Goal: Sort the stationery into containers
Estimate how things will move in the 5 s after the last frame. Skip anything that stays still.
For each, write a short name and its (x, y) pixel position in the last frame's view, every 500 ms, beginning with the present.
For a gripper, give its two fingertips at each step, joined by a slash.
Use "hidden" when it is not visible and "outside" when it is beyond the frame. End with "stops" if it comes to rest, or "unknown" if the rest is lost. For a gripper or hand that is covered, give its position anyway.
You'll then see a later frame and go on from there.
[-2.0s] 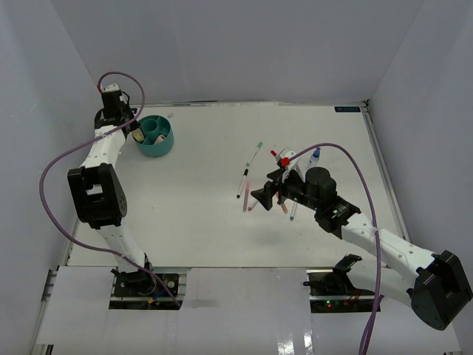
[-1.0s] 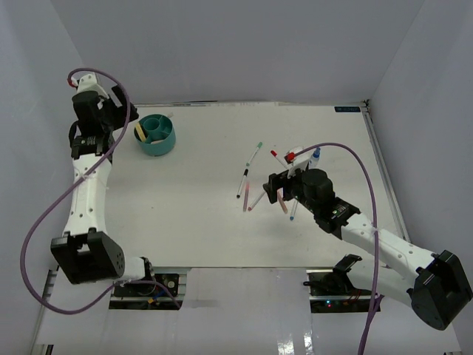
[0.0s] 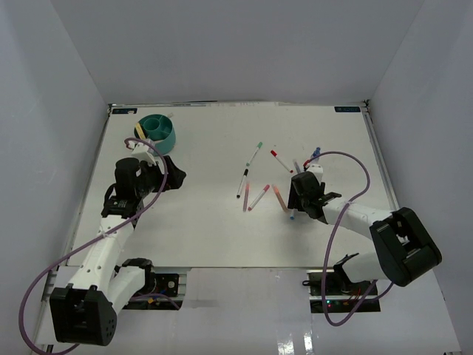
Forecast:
blue-capped marker: (295, 207) (290, 204) (267, 196) (259, 192) (246, 174) (226, 148) (186, 122) (169, 118) (163, 120) (165, 124) (165, 124)
robot's left gripper: (164, 175)/(185, 173) (178, 176)/(196, 174) (227, 171)/(245, 170) (245, 178)/(259, 177) (254, 177)/(256, 177) (231, 147)/(233, 147) (179, 106)/(182, 106) (161, 99)/(164, 99) (158, 109)/(161, 109) (159, 114)/(173, 112) (226, 138)/(241, 140)
robot's right gripper: (293, 201)/(310, 203) (298, 204)/(300, 204) (261, 193)/(262, 192) (255, 185)/(256, 184) (253, 184)/(255, 182) (252, 185)/(272, 173) (262, 192)/(283, 181) (265, 196)/(286, 186) (267, 197)/(289, 187) (270, 200)/(292, 190) (275, 203)/(298, 195)

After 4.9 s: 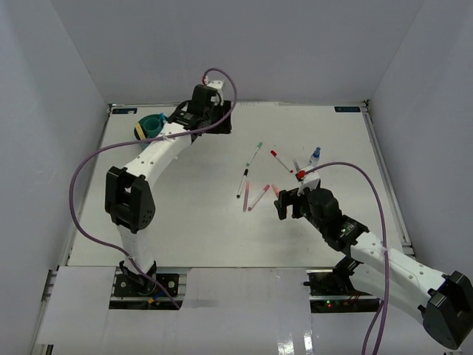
robot's left gripper: (214, 126)/(230, 127) (241, 171)/(254, 174) (241, 175)/(251, 177) (243, 175)/(246, 176) (234, 173)/(237, 174) (186, 115)/(188, 114) (158, 94)/(160, 93) (157, 99)/(159, 98) (159, 107)/(161, 106) (158, 115)/(163, 114) (155, 111)/(174, 108)
robot's right gripper: (275, 201)/(297, 193) (277, 205)/(299, 197) (278, 208)/(300, 200) stops

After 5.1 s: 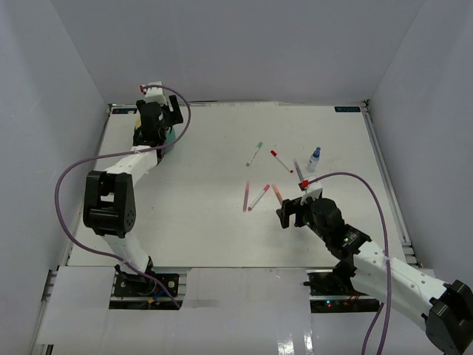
pink-capped marker: (259, 197) (259, 197) (259, 197) (259, 197) (251, 183) (236, 159) hidden hidden hidden hidden (169, 129)
robot's left gripper: (157, 109)/(178, 107) (232, 151)/(251, 159) (261, 187)/(274, 194) (263, 191)/(268, 193) (265, 187)/(267, 188) (197, 121)/(199, 121) (153, 106)/(155, 106) (161, 111)/(163, 111) (164, 121)/(166, 122) (156, 123)/(172, 125) (148, 102)/(171, 103)
robot's right gripper: (277, 210)/(298, 202) (282, 204)/(305, 198) (287, 202)/(311, 198) (289, 202)/(312, 199) (289, 205)/(312, 201) (289, 205)/(312, 201) (288, 206)/(311, 202) (288, 206)/(311, 202) (287, 206)/(310, 202) (286, 207)/(309, 202) (271, 193)/(293, 186)

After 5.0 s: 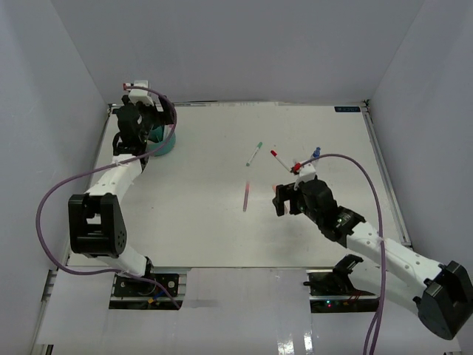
red-capped marker: (282, 161) hidden (282, 161) (282, 161) (275, 166) (255, 173) (238, 176) (231, 168) (220, 154) hidden hidden
robot's left gripper: (149, 103)/(172, 104) (143, 137)/(167, 135) (152, 148)/(176, 147) (153, 149)/(176, 148) (173, 156)/(193, 155) (210, 162)/(227, 159) (231, 164)/(243, 162) (239, 165)/(241, 165) (195, 129)/(198, 129) (163, 109)/(166, 109) (157, 114)/(160, 114)
robot's right gripper: (274, 199)/(296, 192) (267, 162)/(286, 158) (274, 164)/(290, 159) (277, 169)/(289, 165) (283, 172)/(285, 172) (252, 178)/(253, 177) (240, 181)/(241, 180) (235, 185)/(246, 176) (249, 188)/(269, 177) (260, 196)/(280, 185) (262, 195)/(282, 184)

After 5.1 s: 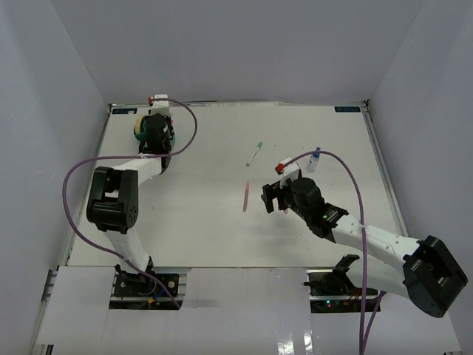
green-capped marker: (254, 154) (254, 154) (254, 154) (254, 154) (254, 154) (254, 154) (236, 173) (215, 197) (216, 198) (210, 180) (202, 156)
robot's left gripper: (158, 118)/(161, 118) (155, 124)/(167, 123) (172, 109)/(193, 110) (233, 127)/(251, 132) (248, 156)/(261, 160) (250, 157)/(252, 158) (229, 178)/(231, 179) (209, 200)/(216, 202) (218, 187)/(224, 189) (219, 183)/(219, 183) (177, 110)/(177, 110)
robot's right gripper: (262, 195)/(282, 184) (262, 195)/(282, 185) (266, 192)/(287, 182) (275, 199)/(297, 191) (277, 204)/(299, 197) (277, 206)/(299, 199) stops

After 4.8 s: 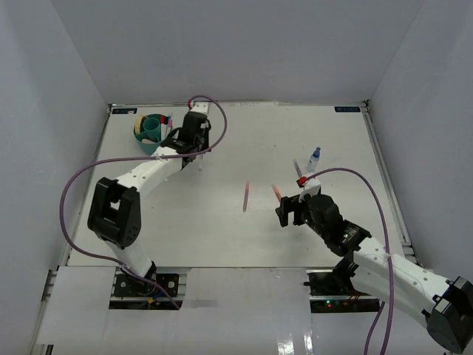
teal round organizer: (155, 135) (155, 135) (155, 135) (155, 135) (155, 135) (155, 135) (155, 135) (153, 135) (147, 135) (144, 135) (142, 135)
yellow tape roll: (140, 124) (140, 124) hidden (140, 124) hidden hidden (140, 124) hidden hidden hidden (132, 116)
blue-capped marker: (169, 127) (169, 127) (169, 127) hidden (169, 127) (169, 127) (169, 127) (167, 127) (161, 127) (158, 128) (155, 129)
pink-capped marker: (169, 129) (169, 129) (169, 129) (169, 129) (169, 129) (169, 129) (169, 129) (166, 130) (159, 130) (155, 133) (151, 135)
green-capped marker: (202, 156) hidden hidden hidden hidden hidden hidden (161, 127) (156, 127) (153, 128) (150, 129)
robot's left gripper: (203, 143)/(203, 143) (163, 108)/(163, 108) (156, 113)/(157, 113) (156, 123)/(163, 122) (150, 128)/(163, 126) (156, 132)/(166, 128) (164, 136)/(171, 133) (159, 137)/(166, 134) (147, 139)/(154, 136) (138, 141)/(151, 137) (122, 146)/(138, 140)

